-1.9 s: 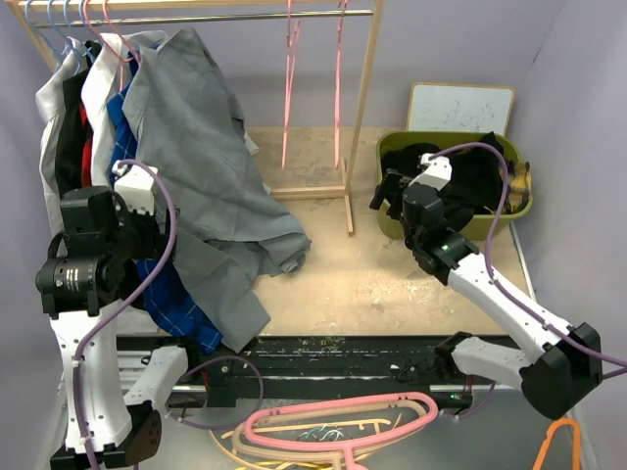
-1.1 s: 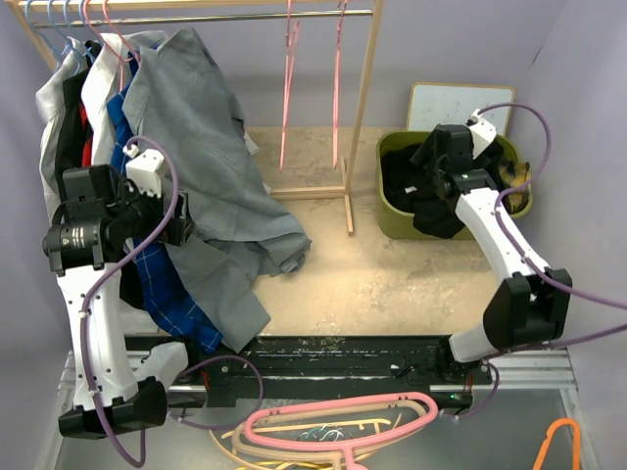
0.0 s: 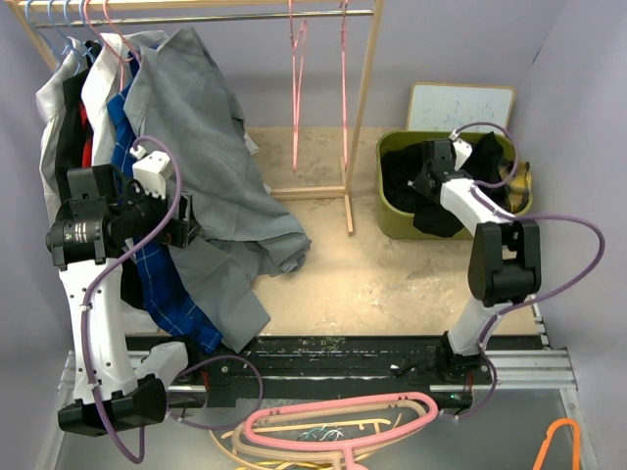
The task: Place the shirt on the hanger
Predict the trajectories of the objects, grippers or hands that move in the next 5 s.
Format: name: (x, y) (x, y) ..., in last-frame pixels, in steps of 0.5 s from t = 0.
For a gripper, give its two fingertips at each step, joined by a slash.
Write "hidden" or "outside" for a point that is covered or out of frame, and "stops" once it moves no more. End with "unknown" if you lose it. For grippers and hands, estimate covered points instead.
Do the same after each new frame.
black shirt: (446, 183) (437, 172) (422, 173) (367, 240) (326, 252) (313, 248) (303, 246) (287, 229) (260, 244) (261, 259) (269, 252)
robot's left gripper: (166, 217)/(201, 229) (177, 217)/(209, 231) (190, 216)/(217, 236) (197, 219)/(221, 242) (186, 218)/(211, 253) (180, 178)/(209, 224) (229, 187)/(235, 229) (236, 195)/(238, 240) (230, 179)/(236, 224) (232, 195)/(232, 195) (223, 191)/(223, 191)
robot's right gripper: (425, 187)/(425, 187) (438, 138)/(439, 138) (444, 113)/(445, 112) (374, 196)/(373, 194) (293, 197)/(293, 196) (277, 185)/(276, 184) (269, 197)/(268, 195) (250, 167)/(249, 165) (246, 174)/(244, 173) (278, 183)/(277, 182) (313, 196)/(313, 195)

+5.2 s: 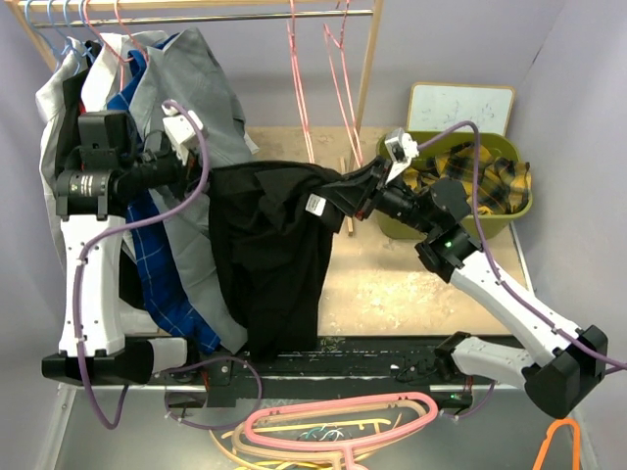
black shirt: (271, 250) (261, 250) (256, 261) (253, 255) (251, 255) (251, 256) (260, 266) (266, 272) stops
robot's left gripper: (217, 172)/(217, 172) (211, 178)/(211, 178) (210, 193)/(210, 193) (198, 178)/(198, 178) (197, 179)/(197, 179) (202, 183)/(202, 183) (218, 218)/(218, 218) (201, 191)/(228, 213) (241, 222)/(249, 261) (277, 245)/(271, 276) (290, 264)/(282, 291)
robot's right gripper: (319, 186)/(322, 181) (329, 213)/(351, 192) (330, 241)/(354, 226) (313, 284)/(336, 260) (308, 280)/(332, 257) (304, 253)/(304, 252) (323, 258)/(323, 258) (342, 274)/(343, 274) (339, 274)/(340, 274) (339, 274)/(340, 274) (345, 277)/(346, 277)

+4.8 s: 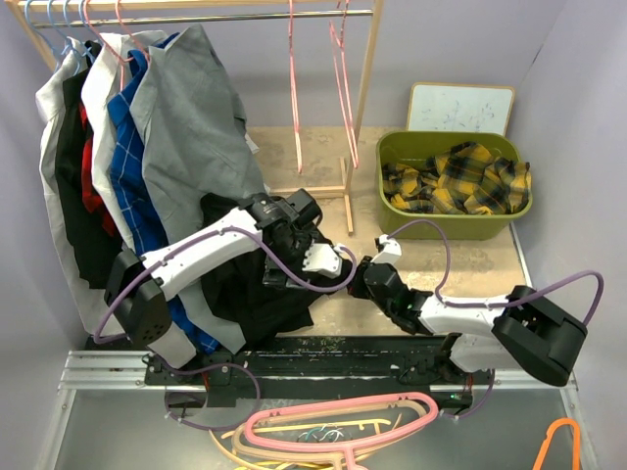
black shirt: (267, 272) (267, 272) (272, 269) (275, 251) (279, 255) (283, 281) stops
robot's left gripper: (288, 258)/(281, 288) (285, 277)/(282, 285) (293, 238)/(293, 238) (248, 168)/(248, 168) (236, 142)/(236, 142) (261, 200)/(261, 200) (264, 188)/(268, 191) (244, 186)/(271, 210) (226, 207)/(252, 231) stops
robot's right gripper: (344, 276)/(345, 276) (346, 278)/(347, 278) (345, 269)/(346, 269) (334, 225)/(335, 225) (338, 200)/(339, 200) (321, 260)/(322, 261) (323, 246)/(324, 246) (314, 247)/(339, 244) (400, 181)/(432, 175) (346, 111)/(372, 111) (339, 104)/(364, 104)

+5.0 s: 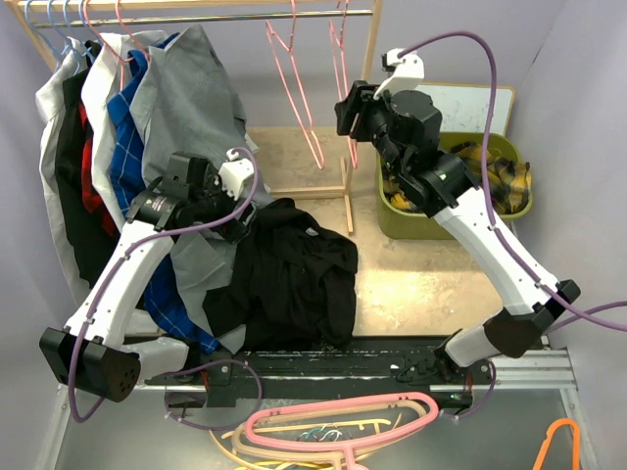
pink wire hanger: (343, 83) (333, 82) (339, 71) (385, 126) (409, 188) (388, 237) (364, 263) (340, 241) (320, 231) (305, 228) (304, 228)
robot's left gripper: (222, 207)/(248, 231) (220, 208)/(246, 231) (238, 228)/(257, 253) (271, 226)/(284, 258) (285, 211)/(294, 232) (286, 218)/(286, 218) (286, 201)/(286, 201) (293, 202)/(293, 202) (291, 203)/(291, 203) (294, 204)/(294, 204) (292, 198)/(300, 224)
robot's right gripper: (338, 105)/(363, 104) (340, 114)/(342, 114) (345, 96)/(346, 96) (395, 161)/(397, 161) (417, 226)/(417, 226) (397, 269)/(398, 269) (383, 292)/(384, 292) (365, 270)/(365, 269) (339, 258)/(340, 258) (324, 254)/(325, 254) (321, 248)/(322, 248)

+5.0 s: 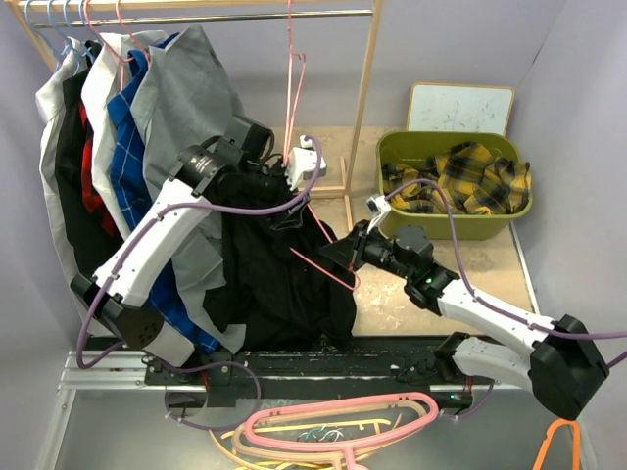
black shirt: (278, 273) (278, 275) (278, 275) (278, 275) (278, 276) (276, 279) (259, 283) (256, 281) (255, 280) (253, 279) (250, 277)
pink wire hanger: (304, 228) (303, 233) (303, 233) (303, 234) (303, 236) (297, 243) (269, 233) (264, 227) (264, 225) (260, 223) (248, 221)
pink wire hanger: (293, 87) (280, 79) (306, 62) (301, 76) (303, 73) (301, 80) (301, 78) (305, 71) (302, 77) (302, 82) (307, 83)
robot's left gripper: (292, 199)/(300, 223) (254, 176)/(265, 204) (283, 193)/(283, 214) (298, 206)/(295, 225) (300, 218)/(299, 224) (297, 228)/(297, 229) (263, 225)/(263, 225) (255, 221)/(255, 221) (255, 219)/(255, 219) (252, 215)/(252, 215) (241, 214)/(241, 214)
robot's right gripper: (321, 248)/(322, 248) (323, 256)/(324, 256) (324, 256)/(324, 256) (324, 258)/(324, 258) (324, 259)/(324, 259) (328, 260)/(329, 260) (344, 250)/(366, 233) (328, 264)/(343, 255) (312, 254)/(321, 247) (318, 252)/(318, 252) (336, 248)/(337, 248)

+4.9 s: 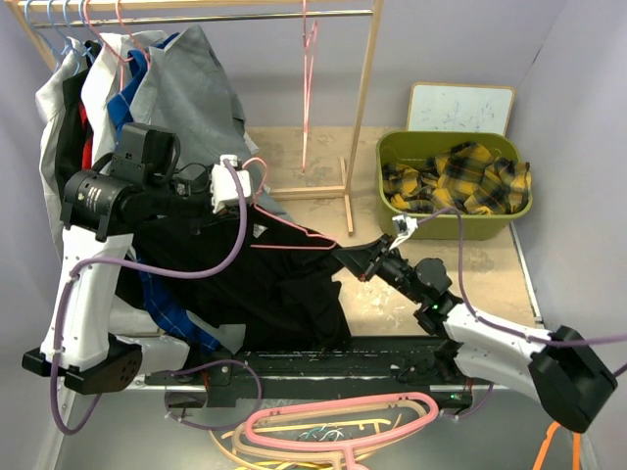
black shirt: (250, 277) (252, 273) (253, 257) (254, 265) (253, 275) (251, 282) (252, 280) (261, 277) (273, 264) (289, 239) (321, 216)
pink wire hanger: (250, 221) (241, 222) (245, 189) (251, 209) (254, 227) (255, 242) (255, 239) (271, 232) (277, 206) (302, 162) (337, 121)
pink wire hanger: (308, 83) (306, 83) (306, 83) (307, 83) (308, 83) (308, 83) (305, 83) (306, 83) (307, 83) (308, 83) (317, 71)
robot's left gripper: (241, 213)/(241, 213) (234, 212)/(234, 212) (240, 175)/(240, 175) (246, 199)/(246, 199) (249, 224)/(249, 224) (250, 228)/(250, 228) (253, 226)/(253, 226) (229, 205)/(234, 222) (200, 189)/(218, 224) (147, 135)/(191, 176) (75, 124)/(135, 132)
robot's right gripper: (333, 250)/(334, 250) (344, 224)/(344, 224) (298, 236)/(299, 235) (321, 245)/(331, 218) (327, 255)/(344, 224) (314, 267)/(314, 266) (302, 264)/(302, 263) (318, 259)/(319, 258) (332, 257)/(332, 256) (335, 202)/(335, 201) (381, 163)/(383, 163)

